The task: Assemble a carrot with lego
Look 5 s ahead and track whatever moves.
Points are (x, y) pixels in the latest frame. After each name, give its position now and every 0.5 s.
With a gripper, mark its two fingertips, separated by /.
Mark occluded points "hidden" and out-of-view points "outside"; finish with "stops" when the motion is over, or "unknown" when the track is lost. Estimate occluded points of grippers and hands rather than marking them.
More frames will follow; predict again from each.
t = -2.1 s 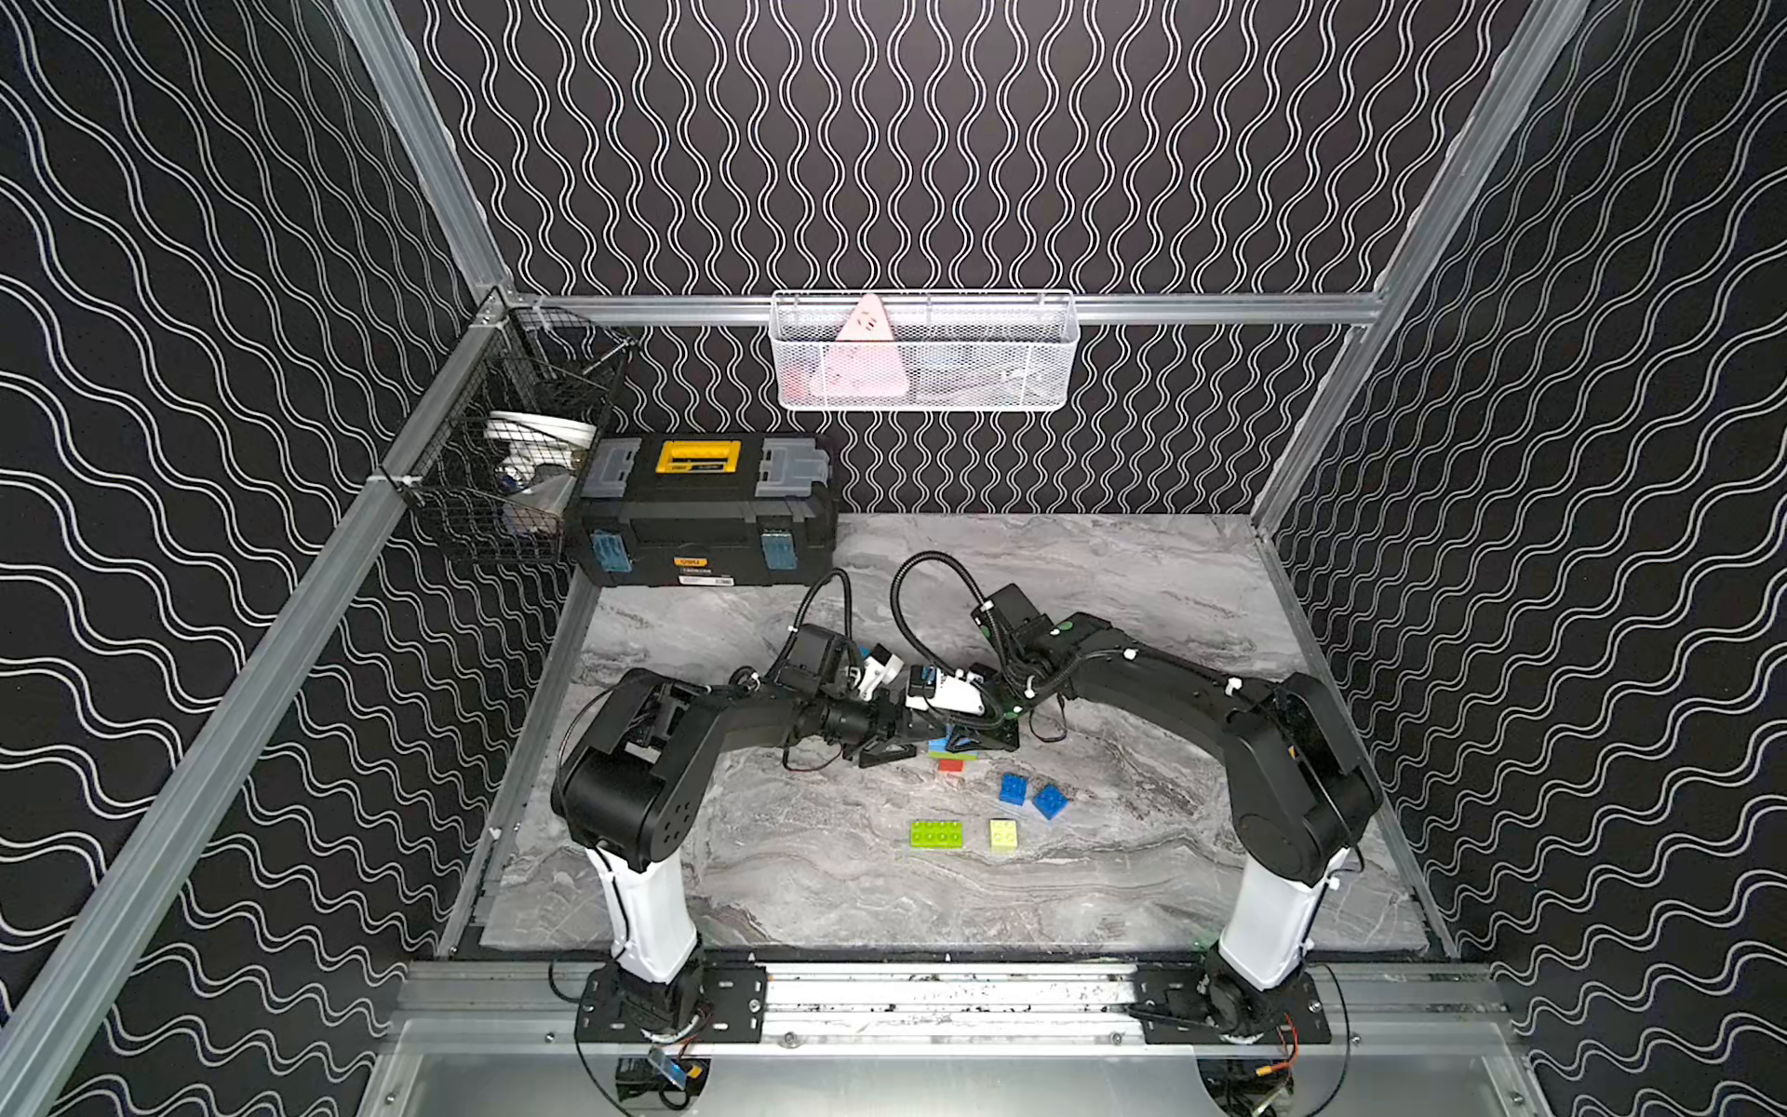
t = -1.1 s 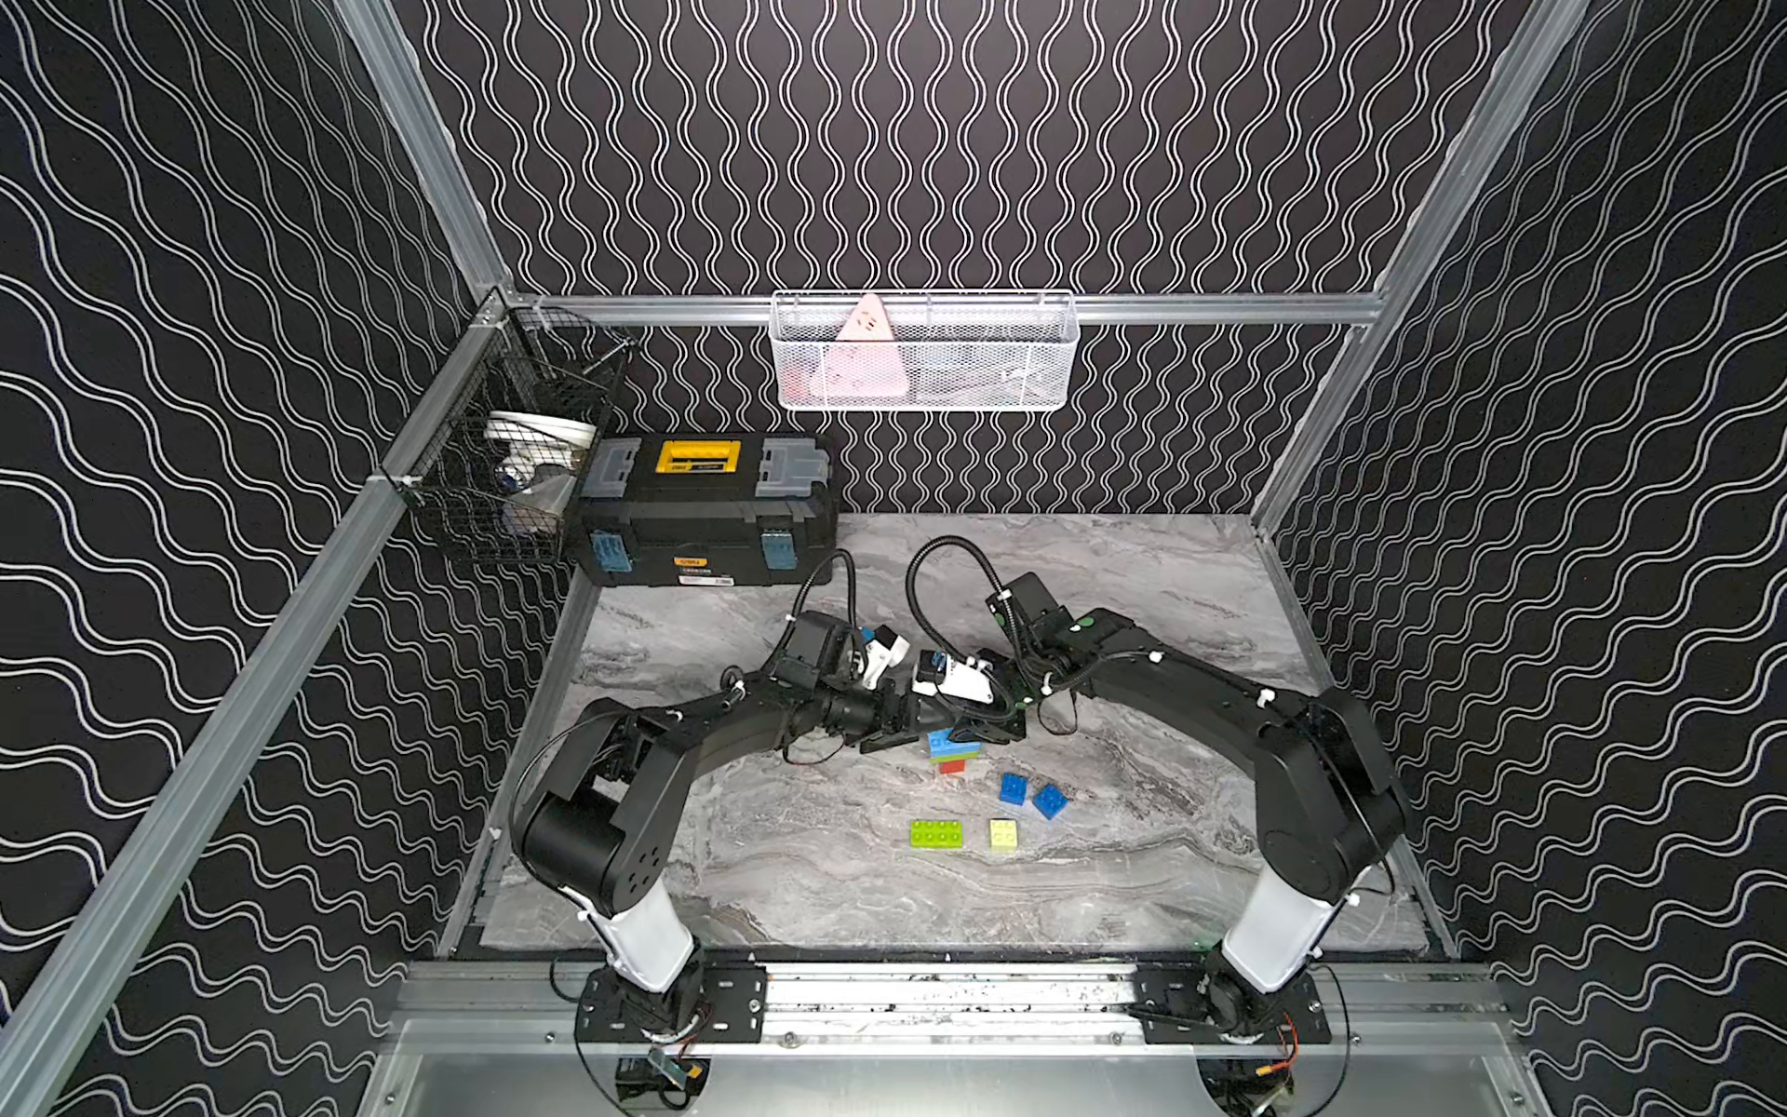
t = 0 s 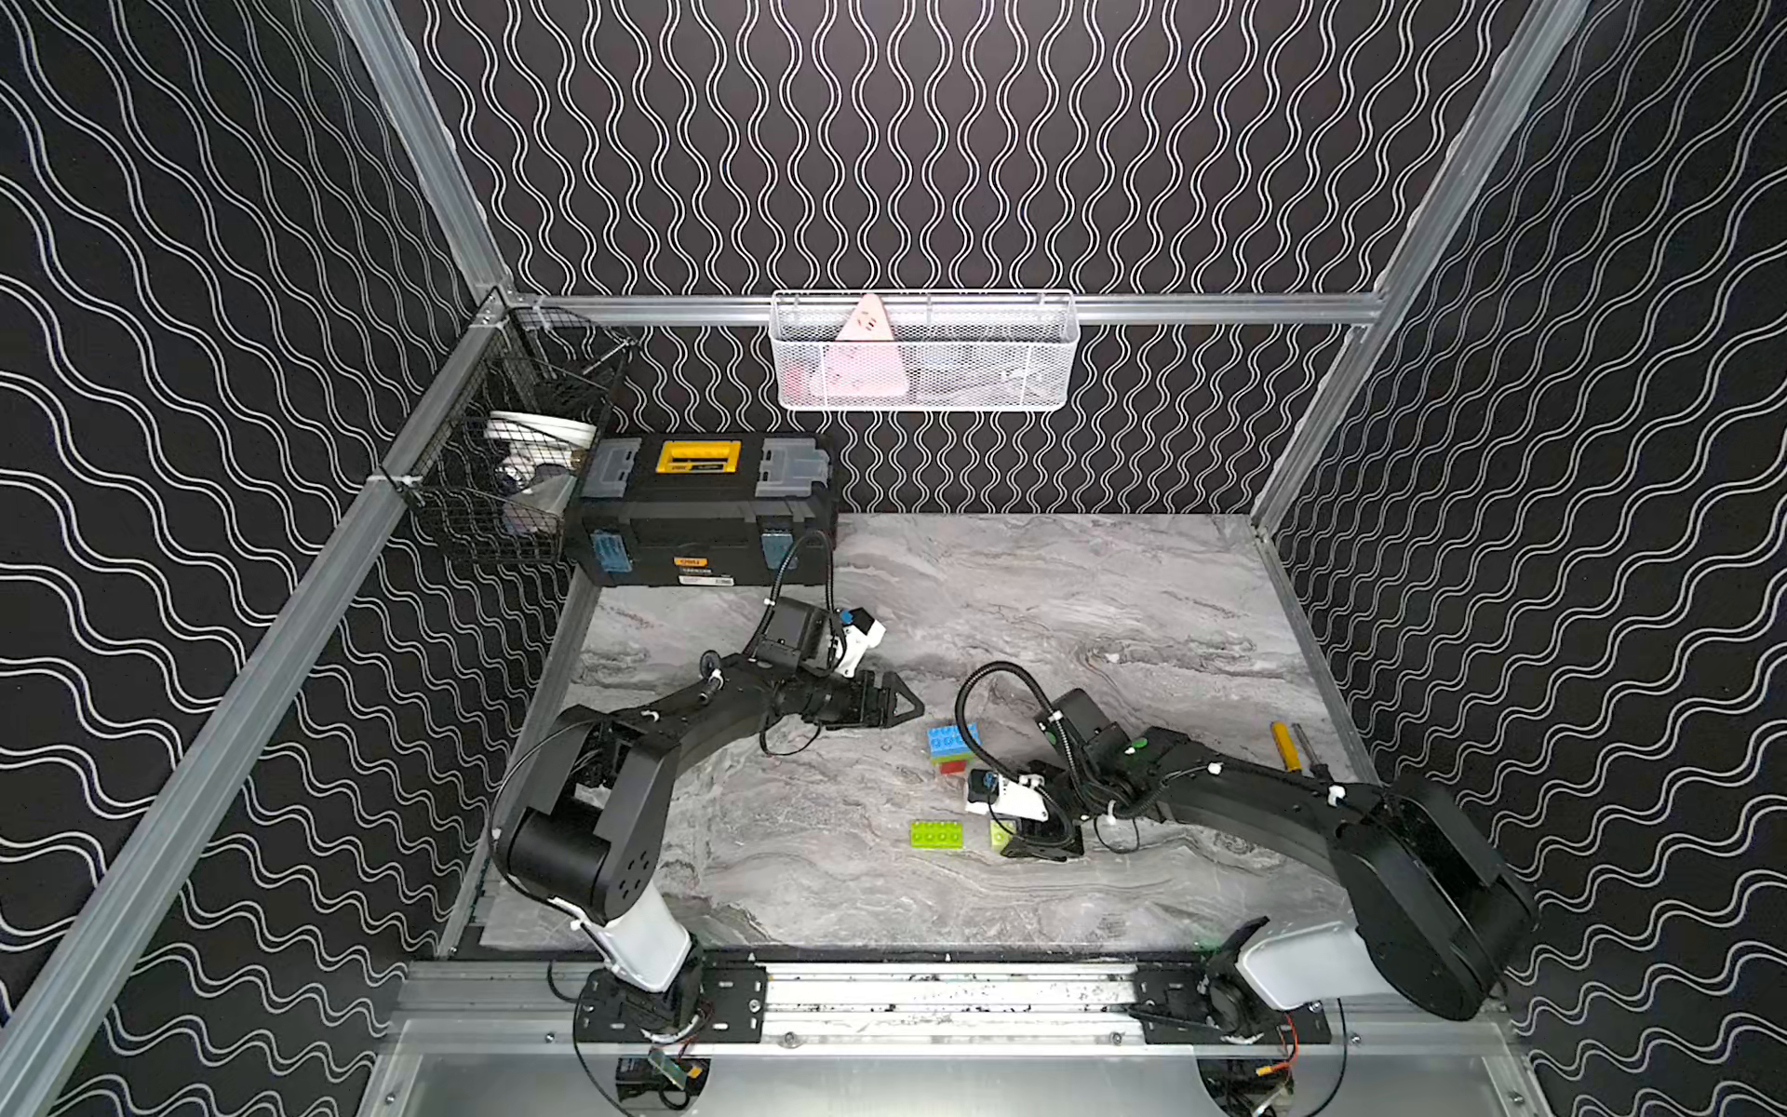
small pale green lego brick: (1002, 832) (1000, 830) (986, 792) (970, 745) (957, 728) stops
robot's left gripper: (882, 712)/(922, 710) (883, 715)/(923, 712) (891, 729)/(926, 721) (901, 739)/(933, 730) (906, 746)/(936, 737) (906, 746)/(935, 738) (886, 732)/(919, 718) stops
robot's right gripper: (1004, 854)/(1002, 813) (1003, 847)/(1001, 823) (982, 747)/(981, 724) (968, 734)/(963, 713) (965, 739)/(960, 719) (958, 746)/(952, 726) (956, 750)/(951, 730) (962, 743)/(954, 711) (987, 836)/(982, 793) (940, 840)/(938, 799) (936, 859)/(931, 824)

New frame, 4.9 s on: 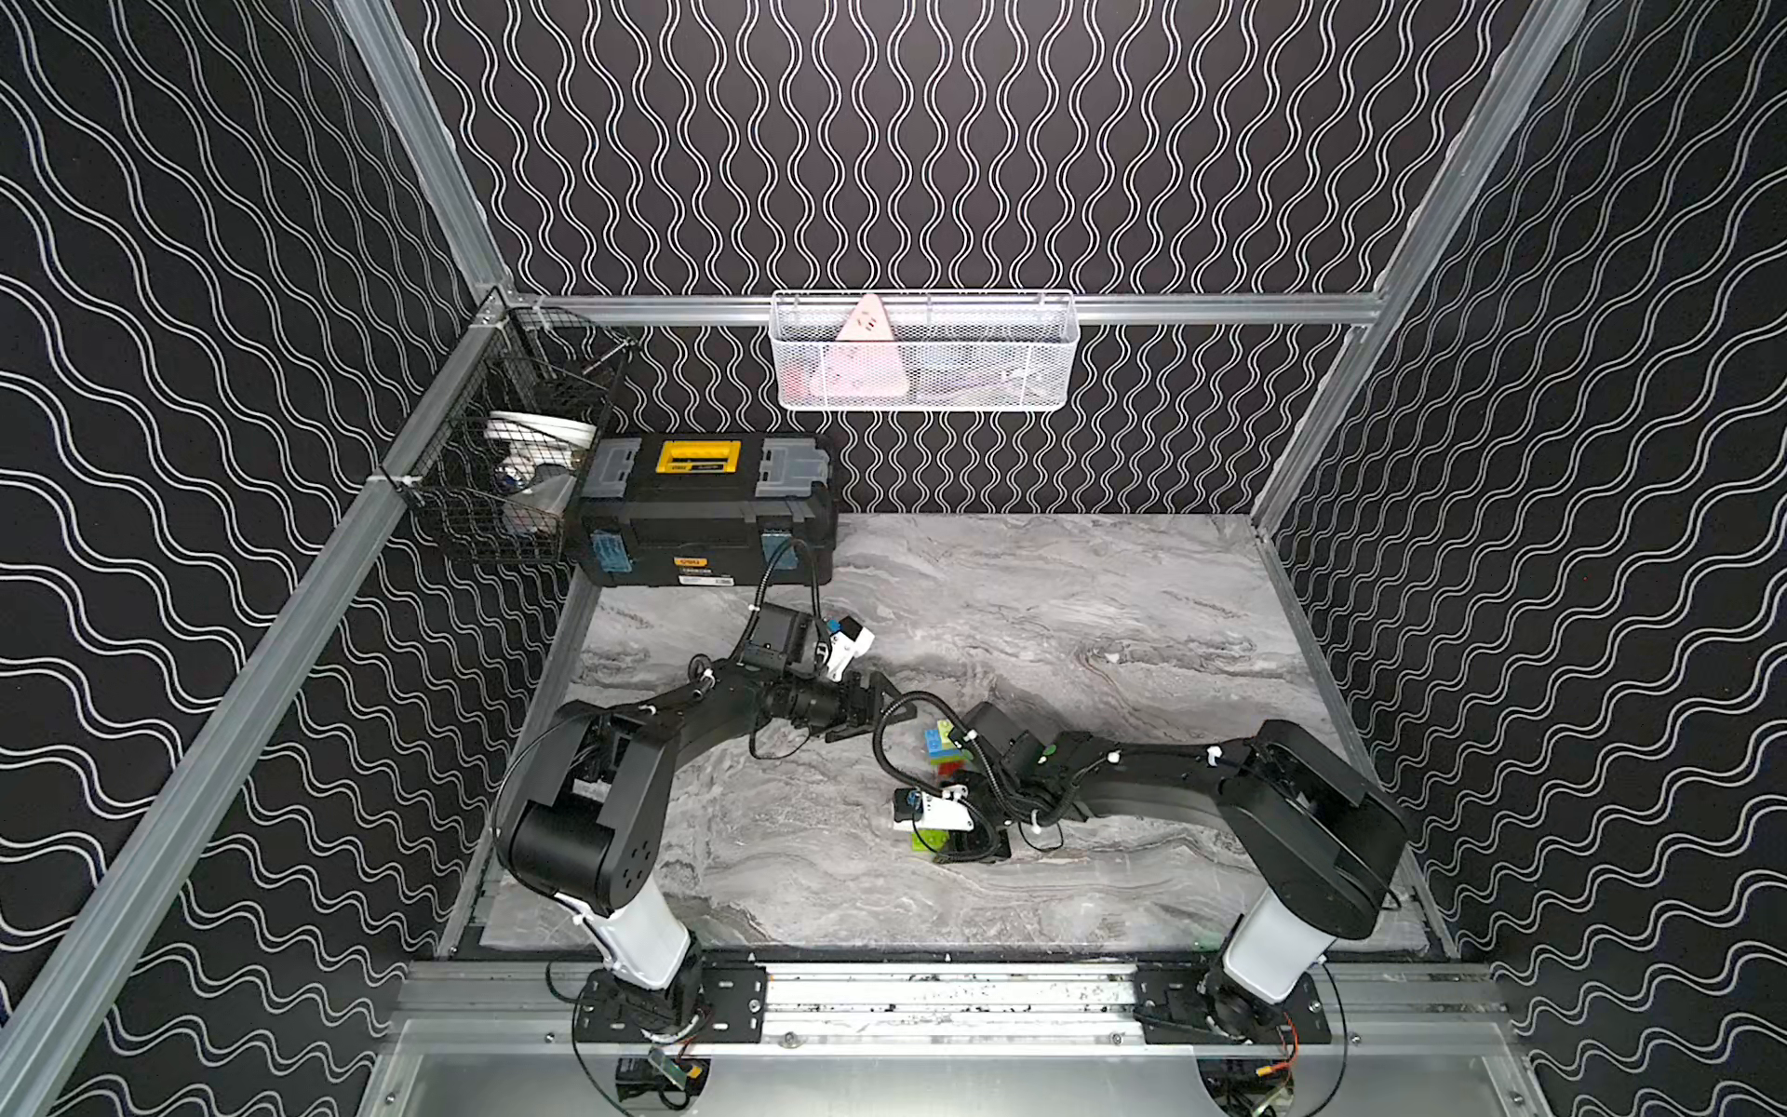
long lime green lego brick: (935, 832) (938, 832) (963, 719) stops
robot's left gripper: (882, 723)/(915, 712) (882, 725)/(914, 713) (884, 708)/(919, 696) (894, 718)/(927, 705) (915, 735)/(945, 726) (916, 737)/(944, 728) (917, 736)/(944, 727) (917, 735)/(945, 725) (917, 735)/(944, 725) (917, 736)/(943, 727) (925, 720)/(953, 712)
robot's right gripper: (937, 861)/(932, 824) (939, 847)/(935, 826) (967, 722)/(966, 699) (954, 732)/(949, 711) (950, 739)/(945, 719) (950, 737)/(944, 716) (953, 737)/(944, 701) (950, 719)/(946, 686) (952, 722)/(947, 691) (951, 728)/(946, 697) (954, 713)/(949, 679)

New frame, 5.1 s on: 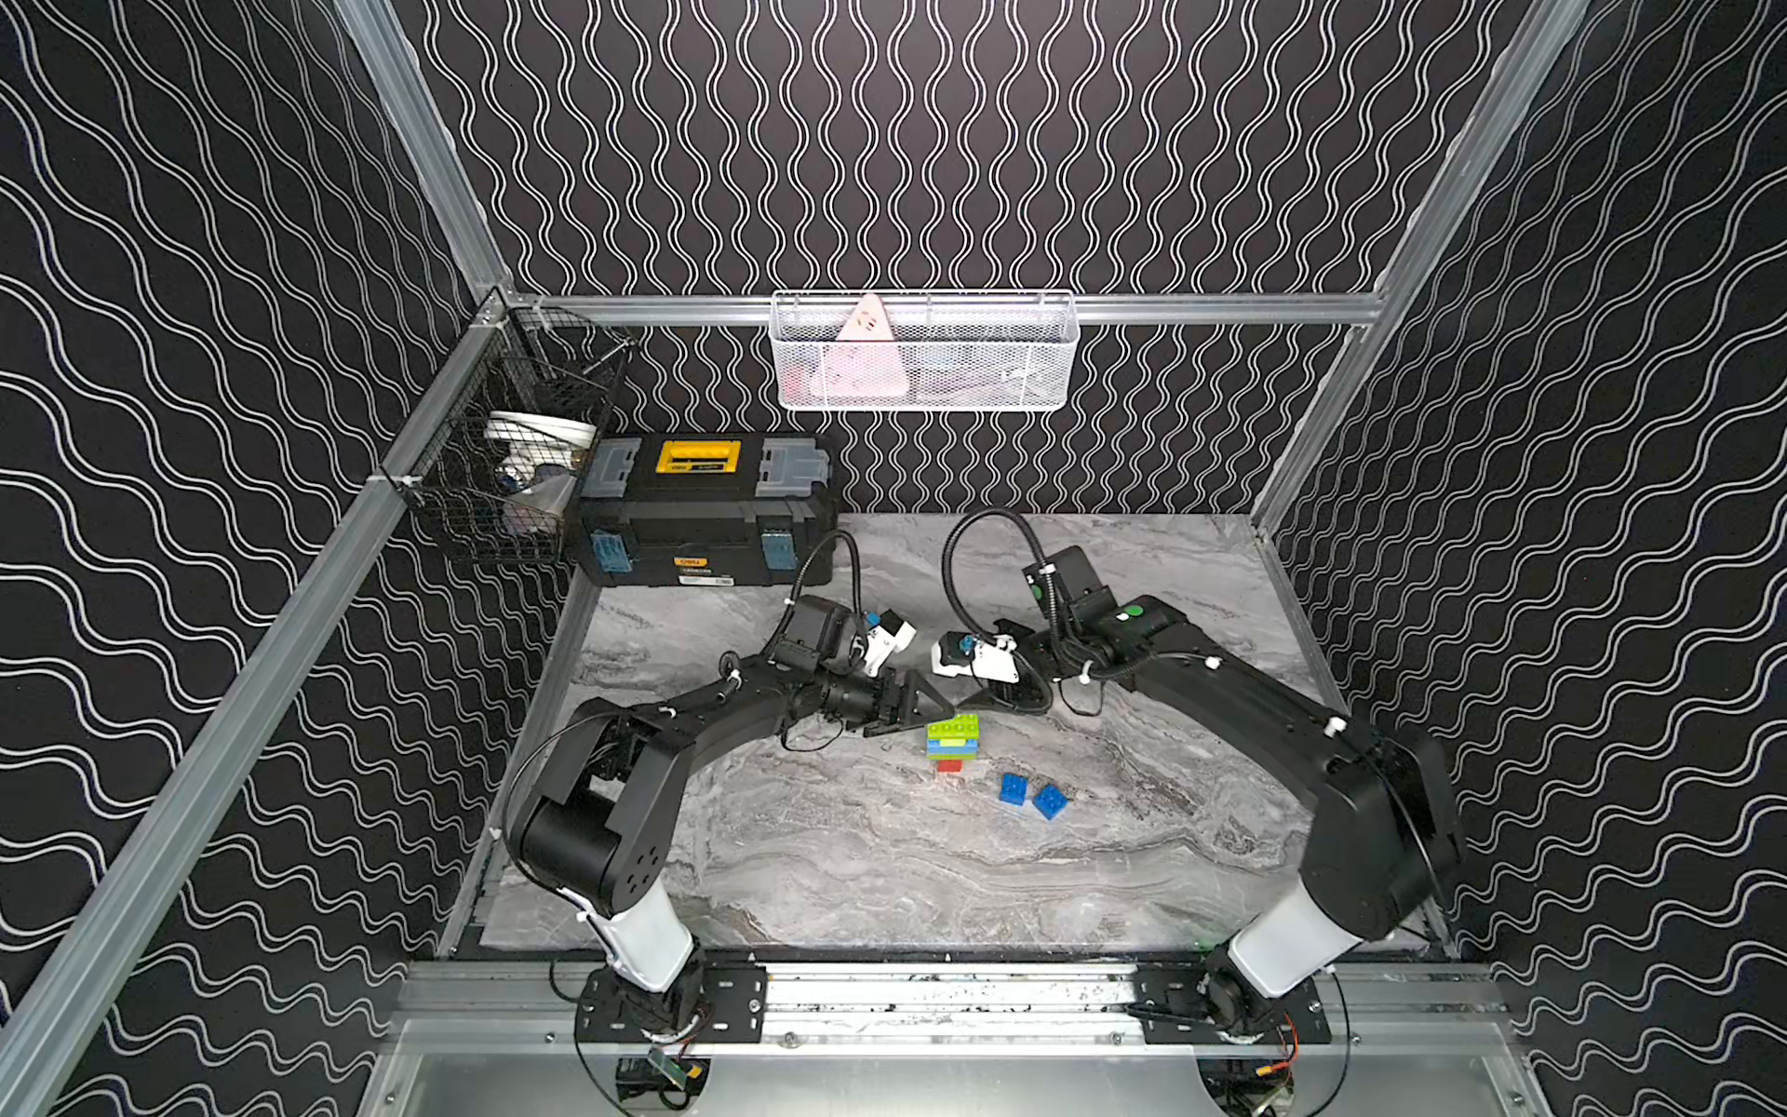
small blue lego brick: (1014, 787) (1014, 787) (1014, 787) (1014, 785) (1021, 741) (999, 717) (989, 711) (979, 715) (976, 720) (1040, 751) (1025, 746)
robot's left gripper: (924, 721)/(953, 713) (913, 714)/(943, 711) (910, 714)/(941, 712) (907, 713)/(940, 712) (913, 670)/(932, 716) (947, 687)/(954, 735) (957, 713)/(959, 742) stops
robot's right gripper: (959, 706)/(956, 670) (1015, 789)/(1019, 758) (1008, 801)/(1011, 769) (1013, 798)/(1015, 775) (1024, 755)/(1027, 731) (997, 716)/(997, 693) (992, 723)/(990, 702) (984, 726)/(982, 705) (980, 730)/(977, 709) (1043, 766)/(1045, 745) (1024, 756)/(1026, 734)

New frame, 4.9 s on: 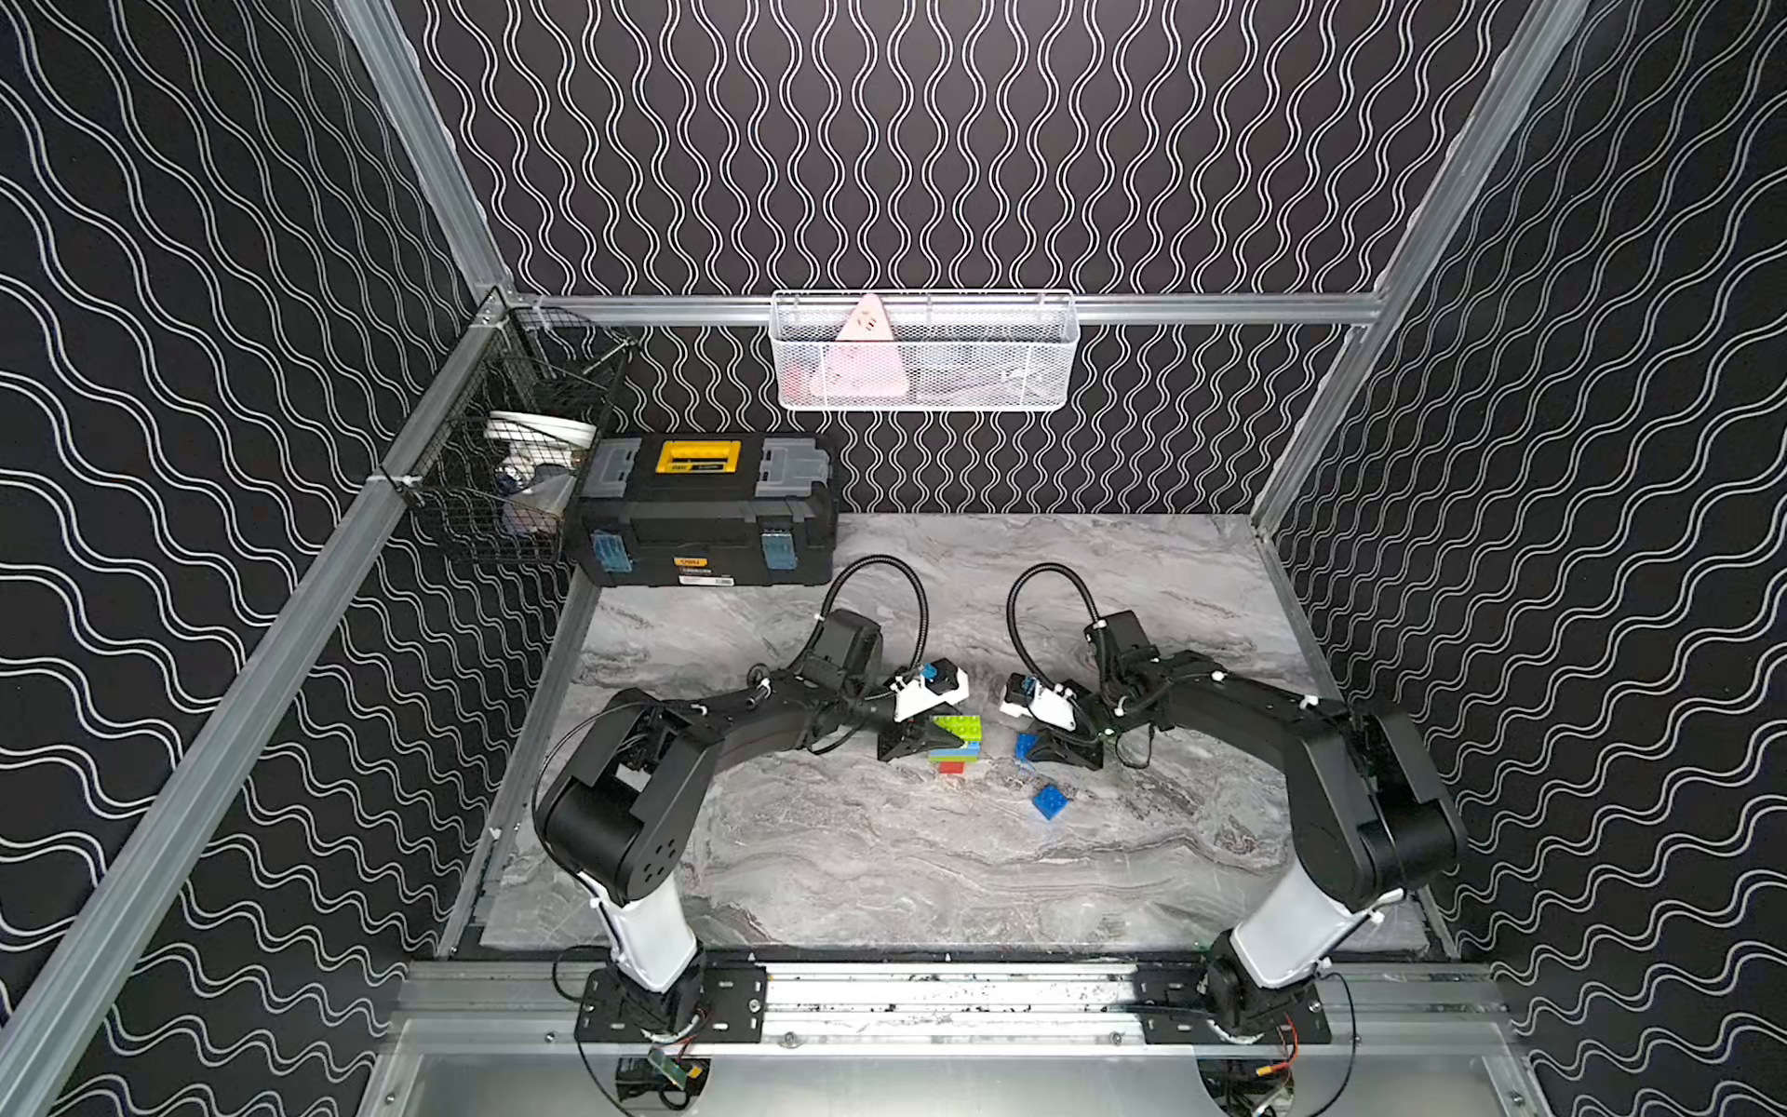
small blue lego brick: (1025, 746) (1025, 746) (1025, 746) (1025, 743) (1019, 729) (997, 708) (997, 714) (997, 712) (994, 712) (994, 723) (986, 726)
robot's right gripper: (1028, 756)/(1029, 736) (1023, 759)/(1024, 730) (1023, 760)/(1024, 736) (1022, 757)/(1022, 733) (1018, 740)/(1018, 721) (993, 722)/(993, 701) (1000, 727)/(999, 706) (999, 722)/(998, 701) (995, 724)/(994, 703) (995, 732)/(992, 711) (989, 741)/(985, 720)

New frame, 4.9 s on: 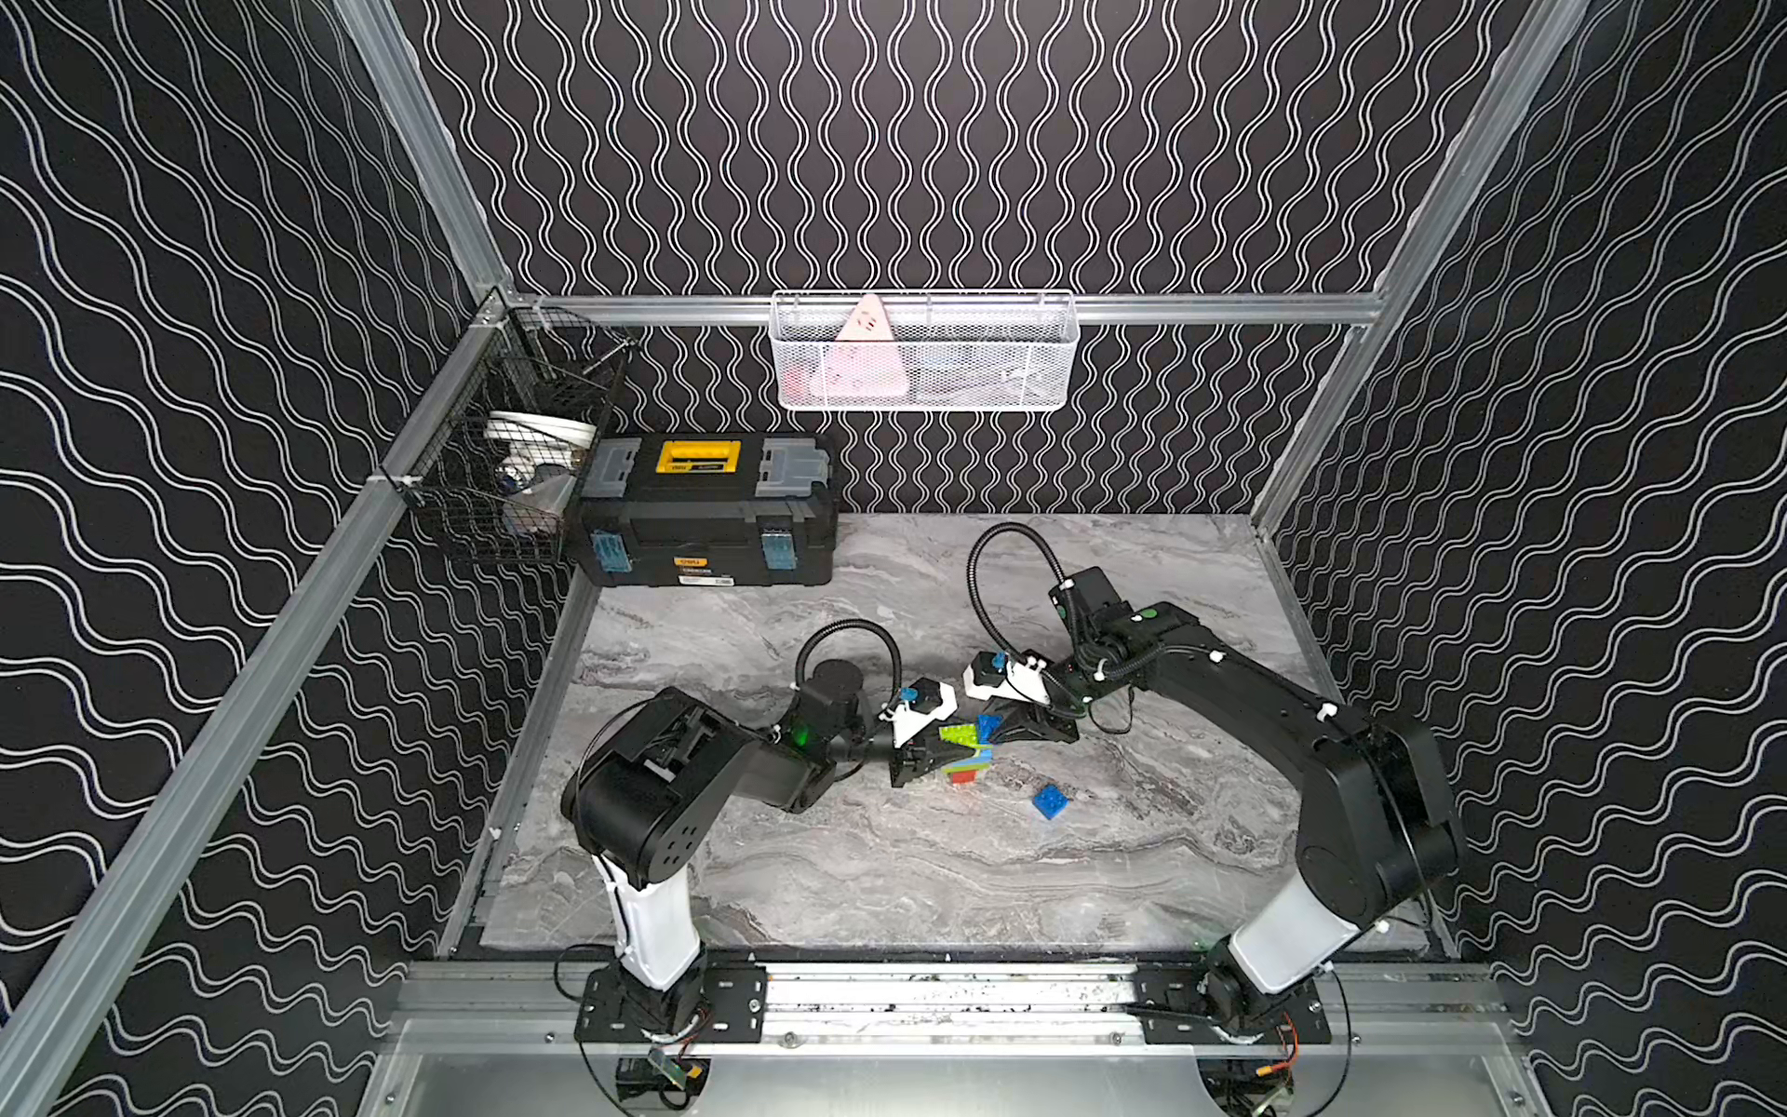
robot's left gripper: (969, 730)/(973, 751) (969, 730)/(973, 752) (971, 734)/(974, 756) (973, 734)/(976, 756) (973, 734)/(976, 756) (973, 734)/(976, 756) (974, 730)/(979, 752) (962, 702)/(976, 719) (959, 713)/(973, 730) (952, 706)/(978, 741) (929, 635)/(970, 688)
robot's right gripper: (990, 739)/(986, 719) (982, 744)/(977, 723) (1000, 721)/(999, 699) (997, 735)/(993, 714) (998, 743)/(994, 722) (996, 750)/(992, 729) (1002, 734)/(1009, 655) (1117, 644)/(1184, 680) (1121, 656)/(1182, 704) (1112, 651)/(1170, 699) (1068, 657)/(1120, 715)

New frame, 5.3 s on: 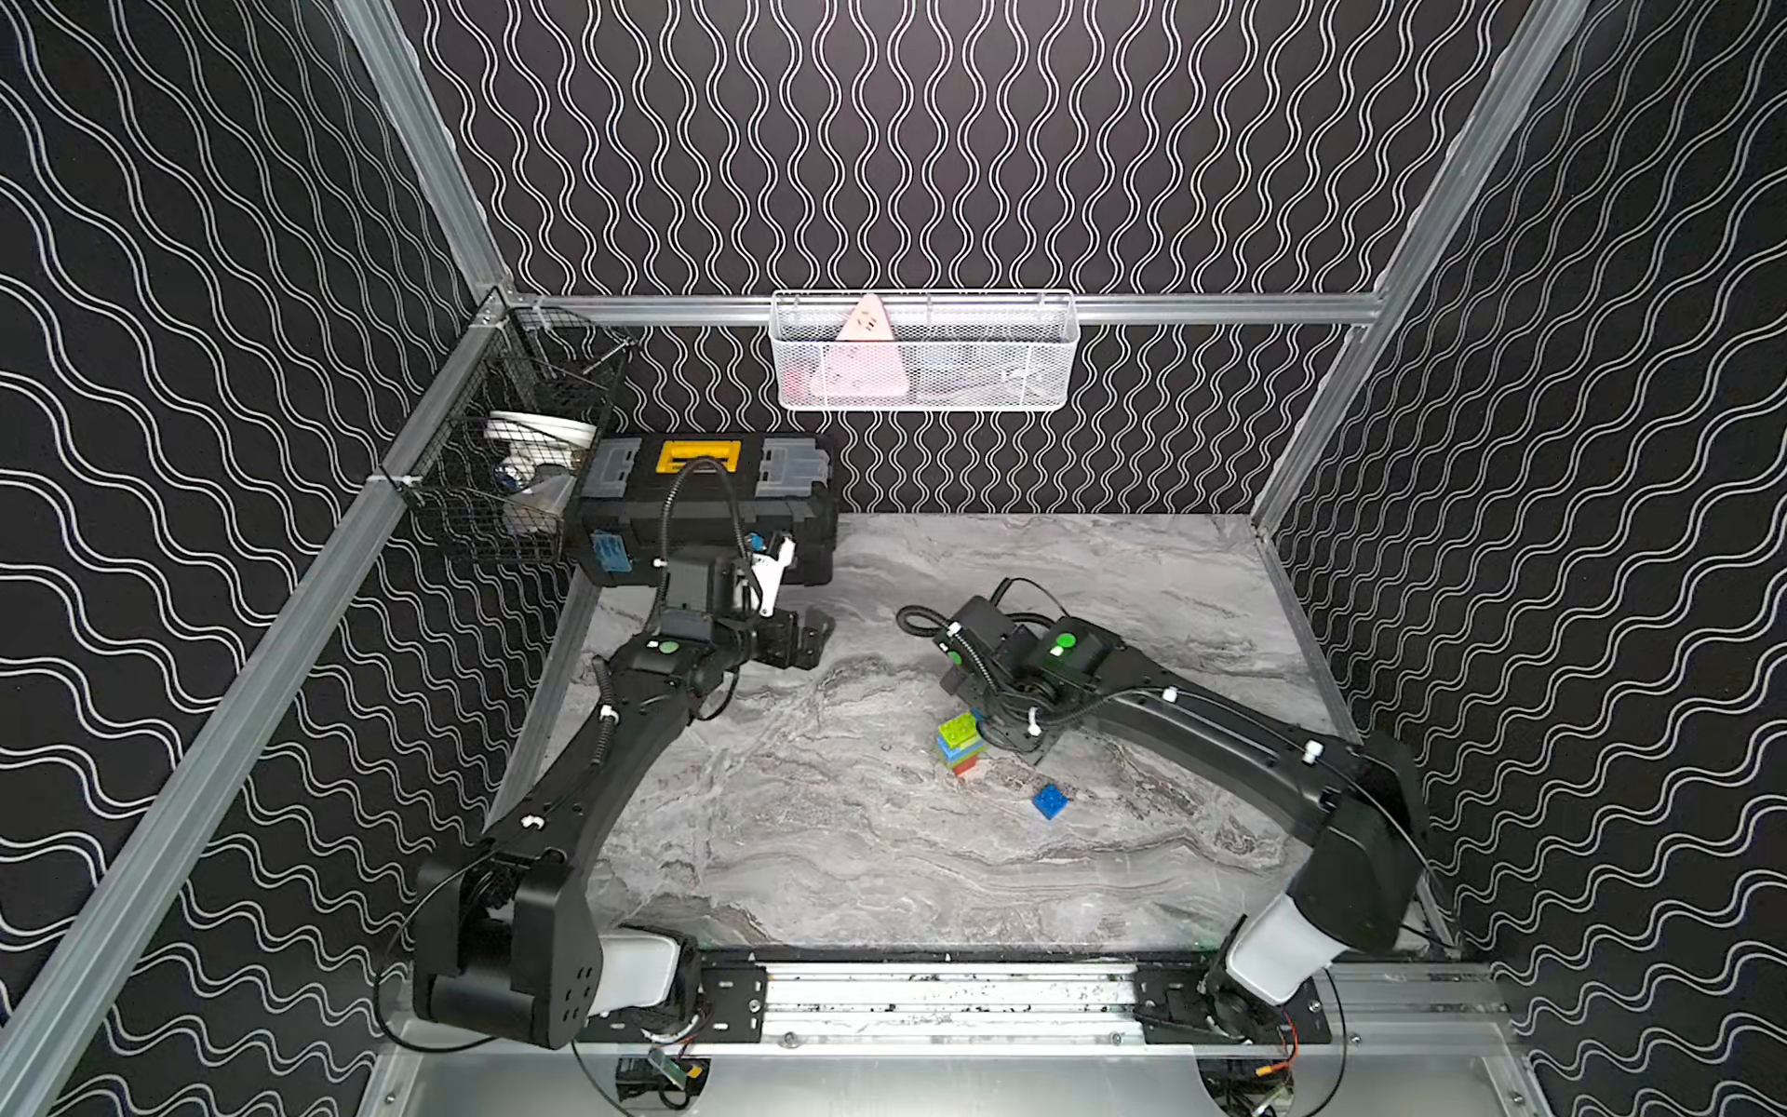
long light blue lego brick: (963, 746) (962, 750) (965, 750) (977, 747) (954, 762) (949, 785) stops
red and green lego stack: (966, 765) (969, 767) (971, 767) (972, 764) (949, 778) (947, 801) stops
small pale green lego brick: (963, 737) hidden hidden hidden hidden (947, 776) stops
long lime green lego brick: (963, 726) (959, 730) (955, 732) hidden (953, 737) (947, 763) stops
small blue lego brick: hidden hidden hidden hidden (935, 727) (925, 758) stops
robot's left gripper: (769, 608)/(832, 624) (734, 647)/(799, 654) (738, 649)/(802, 656) (741, 655)/(804, 663) (737, 656)/(800, 663) (740, 658)/(802, 665) (742, 660)/(804, 666) (744, 662)/(805, 668) (760, 665)/(816, 673) stops
robot's right gripper: (965, 683)/(1022, 732) (946, 703)/(989, 737) (961, 720)/(976, 732) (968, 731)/(989, 720) (950, 759)/(950, 737) (943, 783)/(940, 761) (943, 786)/(939, 756) (957, 785)/(951, 745) (1069, 811)/(1090, 777) (1035, 809)/(1056, 780) (1044, 810)/(1056, 793)

